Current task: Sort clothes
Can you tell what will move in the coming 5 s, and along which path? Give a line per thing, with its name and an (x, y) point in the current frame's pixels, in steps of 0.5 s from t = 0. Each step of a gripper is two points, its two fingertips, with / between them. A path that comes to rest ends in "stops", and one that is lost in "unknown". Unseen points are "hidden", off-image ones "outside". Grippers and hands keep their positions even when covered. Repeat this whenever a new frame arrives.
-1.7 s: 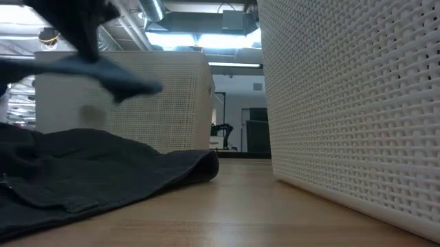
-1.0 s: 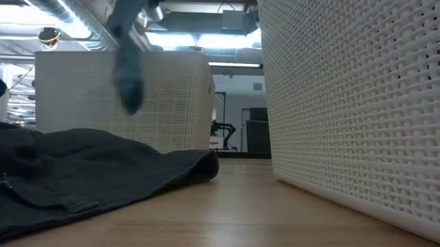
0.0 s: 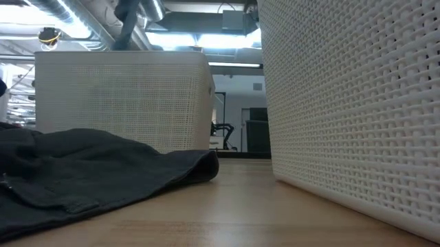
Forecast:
left gripper: outside outside (148, 30)/(153, 30) (152, 36)/(162, 34) (153, 14)/(170, 12) outside outside outside outside outside outside

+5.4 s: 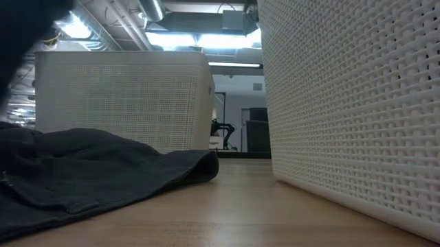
black and teal sock: (21, 31) (125, 36) (170, 25) (159, 36) (151, 51) hidden hidden hidden hidden hidden hidden
left gripper: outside outside outside (133, 8)/(137, 7) (133, 27)/(137, 26) (135, 41)/(141, 40) (141, 36)/(151, 35) (150, 19)/(163, 17) (131, 10)/(138, 8) outside outside

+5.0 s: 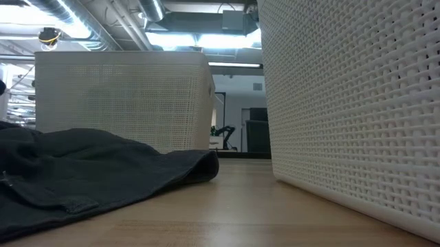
black garment with white marks: hidden hidden hidden hidden hidden (31, 40) (81, 49) (110, 30) (126, 22) (123, 43) (136, 56)

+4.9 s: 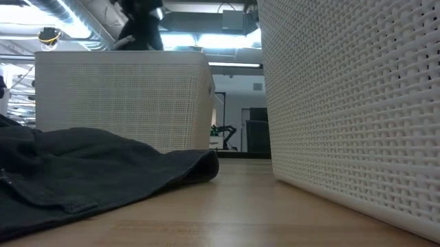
left gripper: (141, 29)/(146, 29) (153, 71)/(158, 71) (167, 92)/(173, 92) (162, 92)/(177, 92) (156, 65)/(171, 65) (155, 30)/(168, 29) outside outside outside outside outside

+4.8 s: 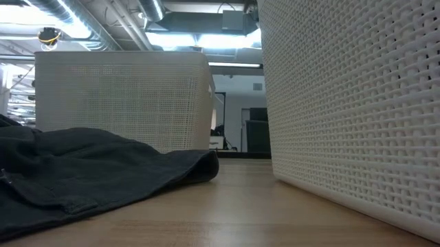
dark gray shorts: (79, 173) (78, 167) (77, 161) (80, 157) (86, 155) (100, 144) (122, 105) (128, 88) (107, 58) (105, 25) (120, 21)

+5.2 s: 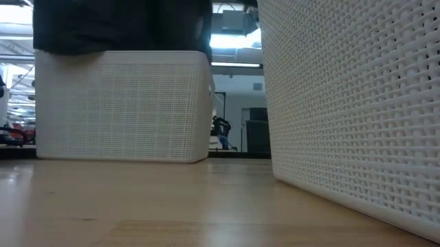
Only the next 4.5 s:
dark gray shorts: (124, 24) (134, 58) (128, 81) hidden hidden hidden hidden hidden hidden hidden
left gripper: outside (159, 10)/(164, 9) (151, 52)/(157, 51) (143, 65)/(152, 64) (136, 71)/(147, 69) (130, 73)/(144, 71) (141, 36)/(148, 31) (139, 17)/(137, 8) (135, 26)/(131, 16) (135, 24)/(131, 13)

